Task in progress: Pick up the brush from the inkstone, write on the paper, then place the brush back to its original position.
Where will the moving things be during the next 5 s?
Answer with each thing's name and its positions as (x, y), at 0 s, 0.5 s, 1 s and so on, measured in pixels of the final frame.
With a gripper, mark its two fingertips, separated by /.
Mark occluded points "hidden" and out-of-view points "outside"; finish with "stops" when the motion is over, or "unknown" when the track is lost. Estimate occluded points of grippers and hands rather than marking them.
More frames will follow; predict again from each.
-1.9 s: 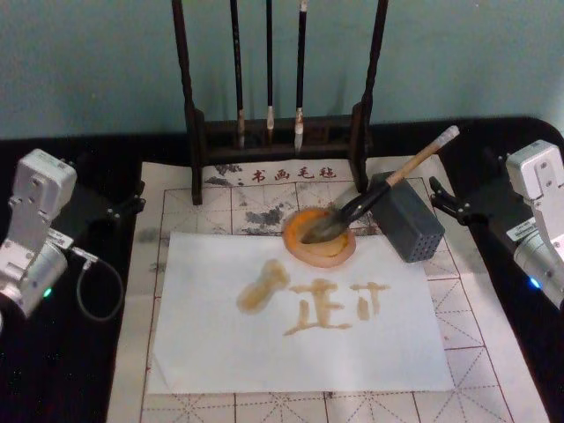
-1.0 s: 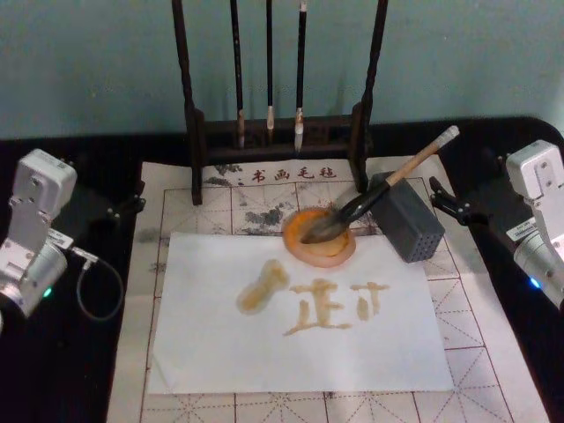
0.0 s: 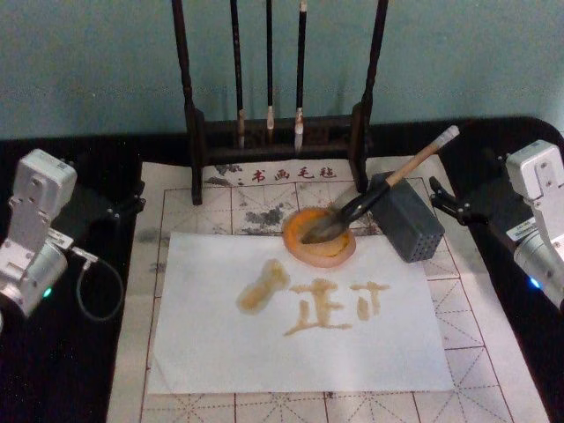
robot's right gripper: (434, 179)/(485, 151) (434, 179)/(485, 151) (435, 178)/(486, 153) (423, 176)/(467, 170) (424, 156)/(459, 171) (411, 143)/(443, 165) (407, 140)/(436, 165) (404, 138)/(434, 164) (403, 137)/(433, 163) (398, 137)/(428, 162) (397, 137)/(428, 161)

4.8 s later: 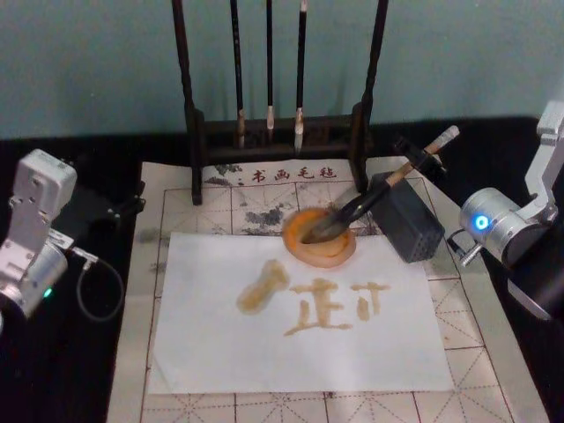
large calligraphy brush with wooden handle: (379, 189) (379, 188) (379, 187) (379, 187) (380, 181) (380, 173) (379, 166) (377, 158) (390, 178) (403, 205) (412, 225)
robot's right gripper: (397, 137)/(427, 161) (399, 139)/(425, 159) (407, 145)/(418, 154) (410, 147)/(416, 153) (408, 142)/(415, 147) (406, 117)/(414, 121) (392, 100)/(402, 100) (384, 108)/(394, 105) (393, 139)/(403, 133) (403, 177)/(411, 167) (413, 194)/(420, 183)

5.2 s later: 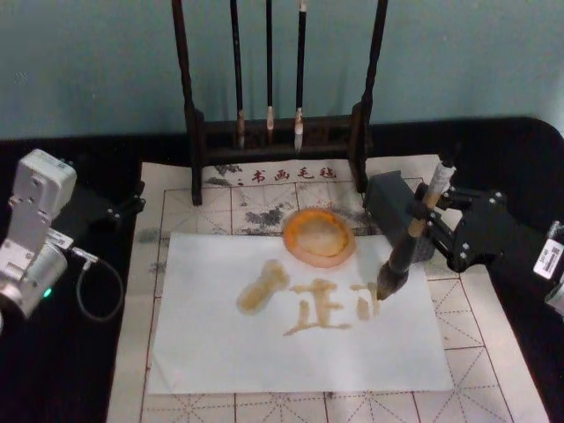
large calligraphy brush with wooden handle: (414, 232) (409, 234) (406, 235) (406, 237) (412, 240) (418, 243) (426, 246) (434, 246) (443, 220) (427, 185) (411, 157)
robot's right gripper: (412, 201)/(420, 190) (406, 204)/(414, 193) (400, 207)/(407, 196) (401, 208)/(408, 196) (402, 212)/(409, 201) (413, 215)/(420, 203) (425, 218)/(432, 207) (433, 219)/(441, 207) (445, 190)/(453, 179) (444, 133)/(452, 127) (425, 107)/(433, 106)

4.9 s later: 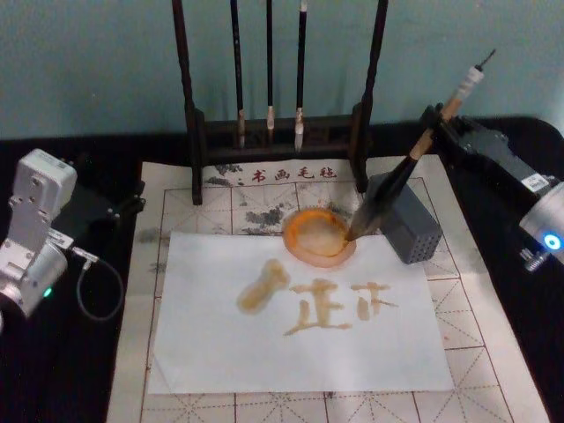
large calligraphy brush with wooden handle: (414, 156) (401, 160) (387, 164) (380, 168) (378, 172) (376, 176) (375, 179) (374, 181) (374, 182) (374, 185) (376, 189)
robot's right gripper: (429, 109)/(437, 108) (415, 103)/(422, 105) (411, 114)/(417, 118) (408, 128)/(414, 133) (408, 130)/(413, 136) (406, 134)/(411, 140) (404, 138)/(409, 144) (402, 142)/(408, 148) (402, 142)/(408, 148) (399, 139)/(409, 149) (393, 133)/(414, 155)

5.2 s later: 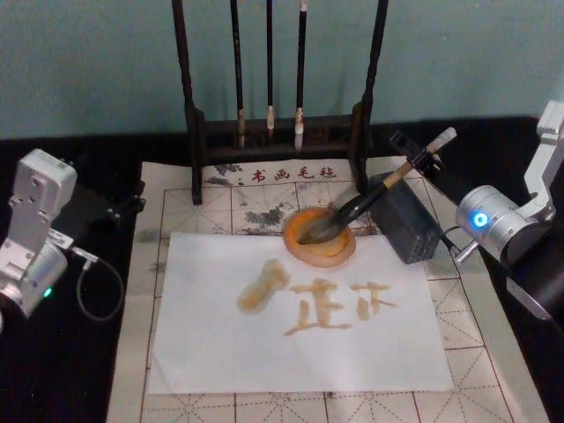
robot's right gripper: (391, 131)/(417, 157) (391, 131)/(417, 158) (393, 136)/(420, 163) (409, 149)/(435, 176) (422, 163)/(454, 183) (404, 189)/(452, 183) (396, 204)/(447, 186) stops

